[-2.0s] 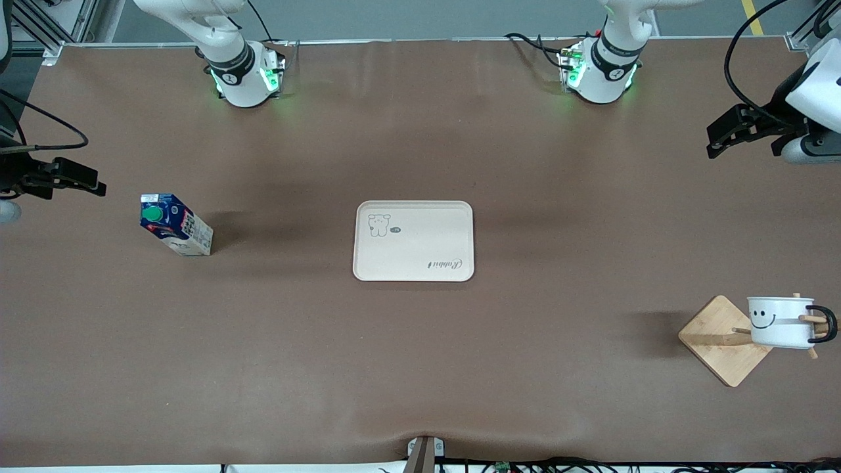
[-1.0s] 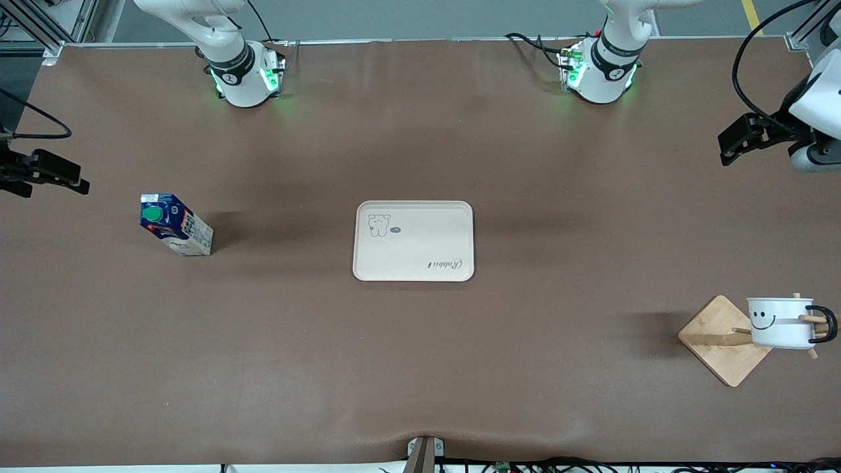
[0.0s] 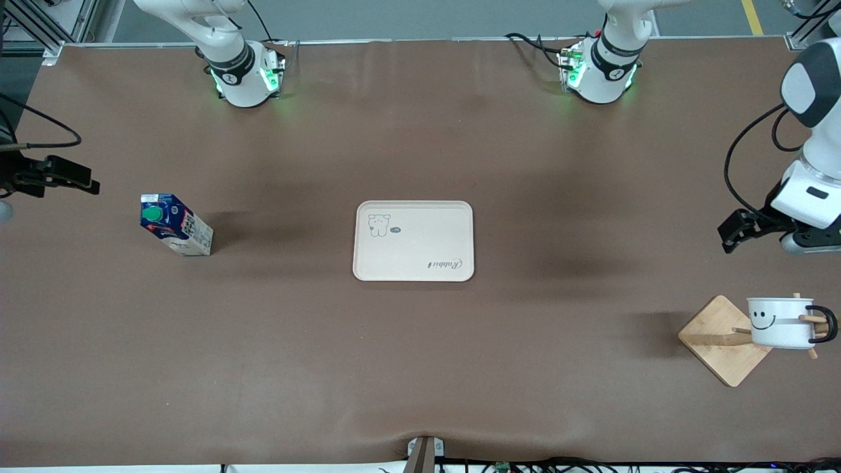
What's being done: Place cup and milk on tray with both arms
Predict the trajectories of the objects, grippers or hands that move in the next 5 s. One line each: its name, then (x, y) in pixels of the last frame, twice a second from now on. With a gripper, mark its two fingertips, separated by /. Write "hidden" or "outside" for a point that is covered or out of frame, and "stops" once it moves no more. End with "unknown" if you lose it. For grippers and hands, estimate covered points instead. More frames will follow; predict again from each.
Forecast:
white smiley cup: (784, 323) (784, 323) (784, 323) (784, 323) (784, 323) (785, 325) (786, 328) (784, 330) (781, 330) (776, 326) (760, 315)
robot's left gripper: (728, 250)/(780, 246) (753, 268)/(801, 260) (753, 276)/(797, 264) (746, 296)/(783, 282) (742, 309)/(771, 297) (746, 319)/(766, 311) (745, 325)/(755, 321) (748, 325)/(751, 324) (745, 326)/(749, 325) (742, 321)/(746, 319) (730, 307)/(734, 306)
robot's right gripper: (47, 193)/(97, 190) (80, 208)/(126, 205) (100, 211)/(145, 207) (128, 213)/(171, 209) (142, 215)/(182, 212) (130, 215)/(172, 211) (129, 216)/(171, 212) (135, 215)/(175, 212) (137, 212)/(176, 209) (147, 208)/(177, 206) (146, 211)/(173, 210)

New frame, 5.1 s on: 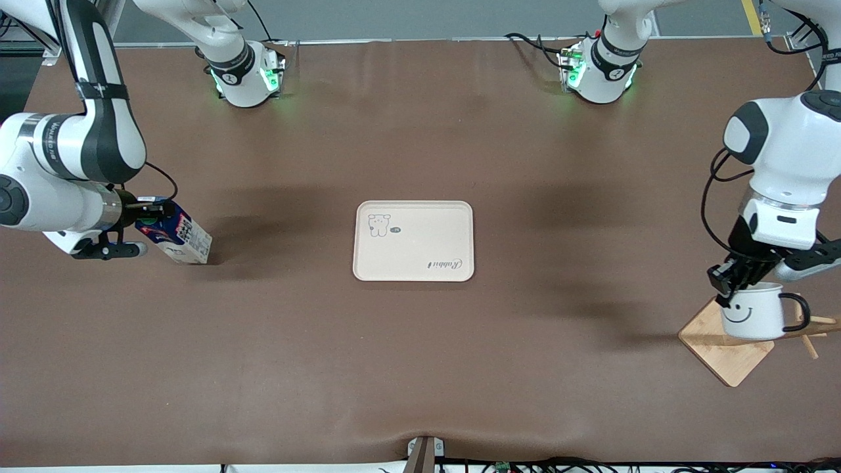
blue and white milk carton: (175, 231) (161, 234) (150, 243) (141, 253) (152, 248) (177, 235) (213, 223) (259, 213) (315, 210) (354, 214) (369, 215)
white smiley cup: (757, 313) (669, 287) (557, 258) (477, 249) hidden hidden hidden hidden hidden (448, 212) (448, 212)
robot's left gripper: (723, 305)/(727, 304) (642, 282)/(645, 280) (533, 244)/(537, 243) (455, 240)/(458, 239) (427, 218)/(430, 217) (425, 210)/(429, 209) (427, 213)/(432, 211) (418, 220)/(444, 210) (439, 221)/(477, 207) (525, 225)/(570, 207) (603, 234)/(653, 216)
robot's right gripper: (144, 212)/(172, 211) (128, 213)/(158, 212) (118, 221)/(148, 220) (107, 233)/(138, 231) (105, 240)/(136, 240) (139, 223)/(166, 221) (184, 205)/(212, 207) (227, 195)/(254, 197) (290, 189)/(317, 192) (328, 194)/(354, 196) (353, 191)/(379, 192)

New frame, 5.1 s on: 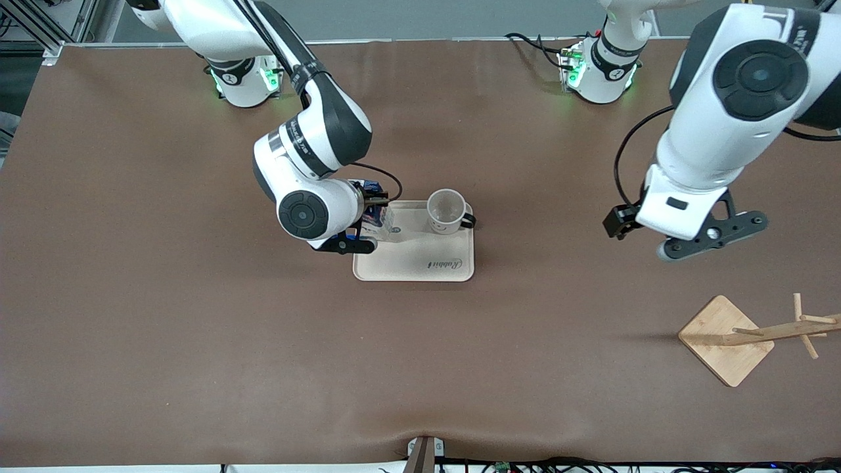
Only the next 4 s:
robot's left gripper: (620, 234)/(671, 216) (665, 229)/(719, 212) (695, 196)/(756, 185) (710, 166)/(771, 159) (708, 142)/(768, 135) (707, 141)/(767, 135) (698, 140)/(756, 136) (703, 152)/(759, 146) (703, 156)/(760, 150)
robot's right gripper: (352, 193)/(378, 194) (360, 199)/(385, 199) (352, 200)/(390, 201) (352, 202)/(390, 202) (346, 197)/(386, 197) (303, 204)/(346, 207) (221, 212)/(266, 221) (134, 195)/(182, 205) (57, 179)/(107, 178)

